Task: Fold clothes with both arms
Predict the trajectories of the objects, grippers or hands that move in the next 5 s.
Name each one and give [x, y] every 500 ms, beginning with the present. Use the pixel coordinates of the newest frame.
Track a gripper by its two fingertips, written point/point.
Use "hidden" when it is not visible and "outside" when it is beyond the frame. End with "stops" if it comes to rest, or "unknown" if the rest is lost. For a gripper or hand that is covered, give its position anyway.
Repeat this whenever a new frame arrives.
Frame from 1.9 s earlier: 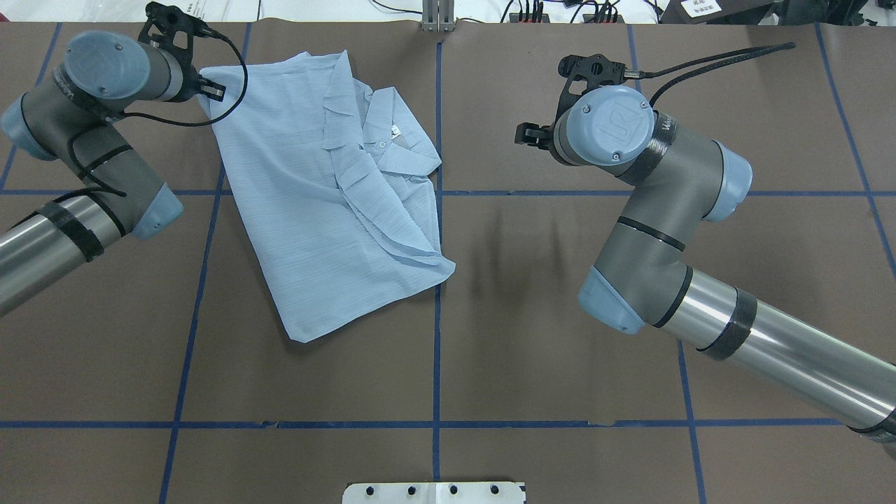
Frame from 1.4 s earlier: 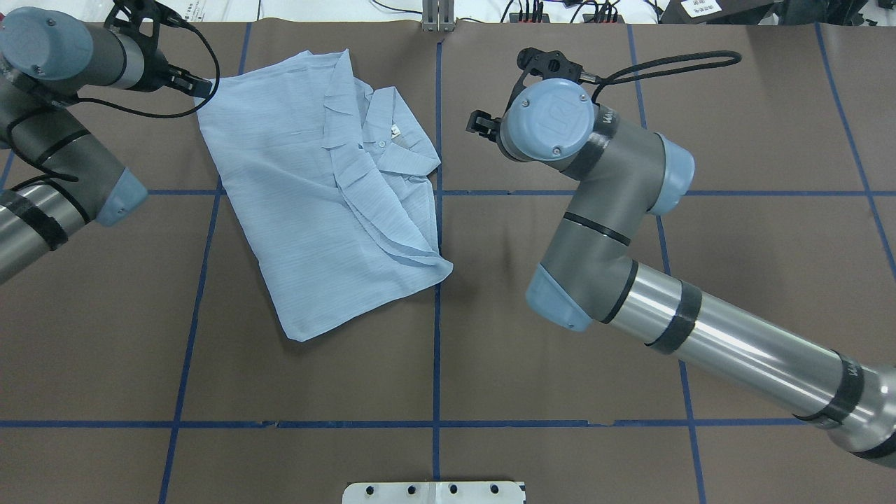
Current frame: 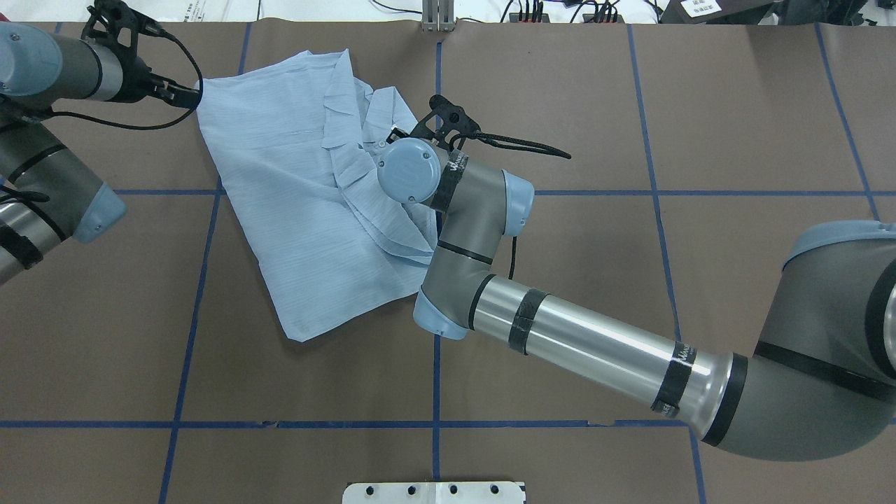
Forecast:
light blue shirt: [330, 190] [331, 191] [335, 194] [392, 215] [434, 230] [441, 230] stops
robot's right gripper: [415, 147]/[444, 169] [424, 155]/[428, 158] [438, 161]/[439, 162] [505, 208]/[507, 209] [550, 234]/[552, 235] [547, 221]/[560, 225] [502, 206]/[556, 216] [457, 211]/[510, 218] [438, 220]/[487, 223] [449, 241]/[496, 240] [465, 248]/[510, 243]

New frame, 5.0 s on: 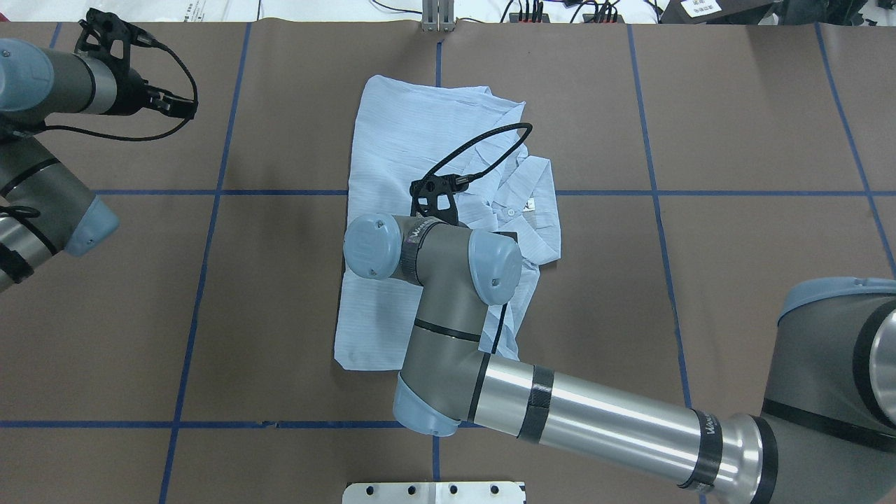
robot's left gripper: [150, 87]/[196, 107] [150, 86]/[196, 106] [151, 86]/[197, 106] [163, 93]/[208, 112] [212, 164]/[253, 178] [295, 270]/[338, 277] [334, 322]/[382, 325] [338, 333]/[375, 336] [333, 338]/[372, 341] [336, 343]/[369, 346] [355, 346]/[356, 346]
robot's right gripper: [465, 248]/[510, 243] [506, 244]/[551, 233] [599, 250]/[651, 236] [580, 242]/[638, 232] [566, 242]/[621, 242] [577, 244]/[629, 248] stops

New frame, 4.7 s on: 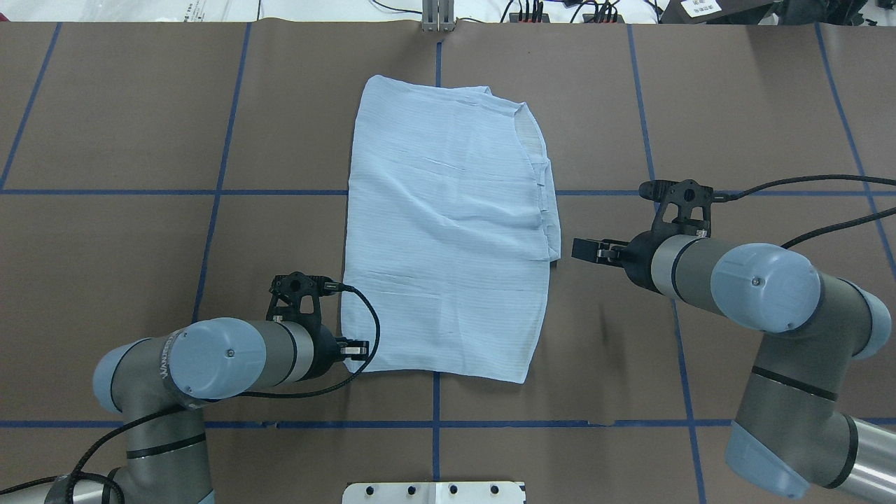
light blue shirt: [445, 231] [445, 231] [445, 231] [445, 231] [445, 231] [445, 231] [445, 231] [445, 231] [446, 232] [445, 242] [437, 279]
robot's left gripper: [347, 346]/[362, 347] [357, 346]/[358, 346] [359, 345]/[360, 345] [361, 345]/[361, 345] [361, 345]/[362, 345] [361, 345]/[362, 345] [362, 345]/[362, 345] [362, 345]/[362, 345] [363, 345]/[364, 345] [359, 347]/[359, 347] [339, 367]/[340, 367]
robot's right gripper: [578, 245]/[629, 251] [575, 247]/[625, 259] [519, 279]/[567, 308] [493, 335]/[539, 369] [481, 351]/[525, 384] [475, 356]/[517, 390] [479, 356]/[509, 381] [483, 357]/[499, 372] [491, 357]/[491, 358] [495, 349]/[495, 349] [510, 366]/[510, 366]

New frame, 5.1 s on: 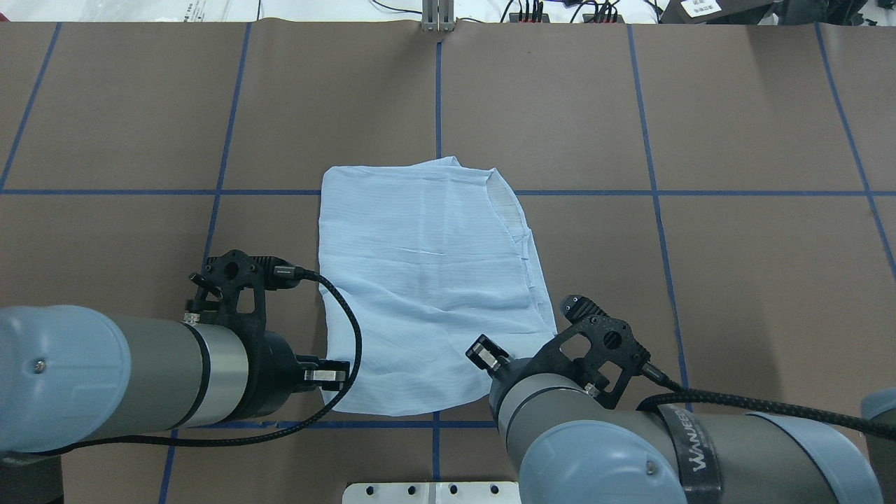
light blue shirt: [434, 290] [430, 275] [425, 261] [420, 249] [415, 238] [411, 226] stops
robot's left gripper: [339, 370]/[340, 370] [335, 339]/[335, 339] [326, 260]/[326, 260] [331, 209]/[332, 209] [336, 188]/[337, 188] [329, 163]/[329, 163] [318, 151]/[342, 153] [303, 157]/[351, 165] [305, 176]/[352, 185] [312, 143]/[358, 148] [305, 103]/[352, 107]
robot's right gripper: [507, 364]/[507, 364] [494, 301]/[495, 301] [461, 244]/[462, 245] [450, 205]/[450, 205] [443, 188]/[444, 188] [447, 172]/[447, 172] [453, 153]/[467, 161] [450, 136]/[493, 157] [454, 137]/[500, 158] [454, 138]/[500, 160] [448, 147]/[495, 168]

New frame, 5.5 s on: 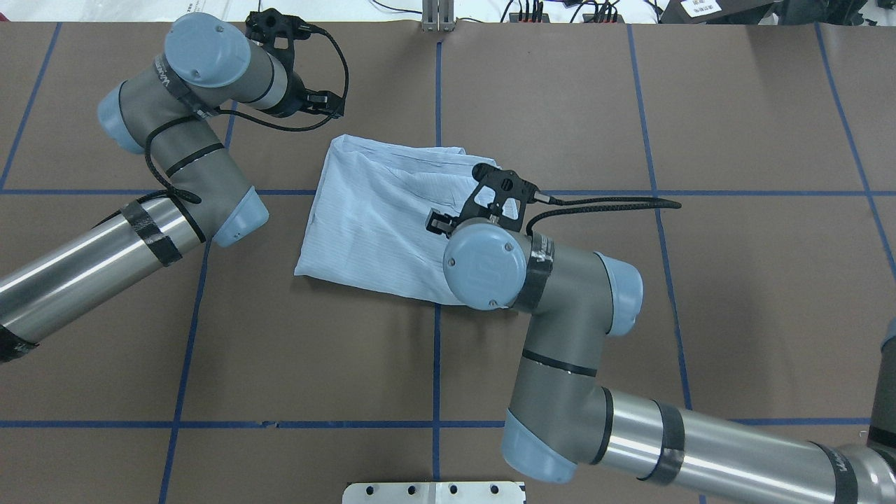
robot's left gripper: [290, 107]/[337, 114] [289, 107]/[336, 114] [289, 106]/[336, 113] [289, 106]/[336, 113] [288, 106]/[335, 113] [237, 121]/[286, 136] [89, 112]/[138, 142] outside outside outside outside
robot's right gripper: [449, 221]/[499, 242] [457, 267]/[506, 285] [461, 270]/[509, 287] [456, 264]/[503, 281] [467, 246]/[521, 261] [541, 185]/[600, 190] [721, 139]/[781, 129] outside outside outside outside

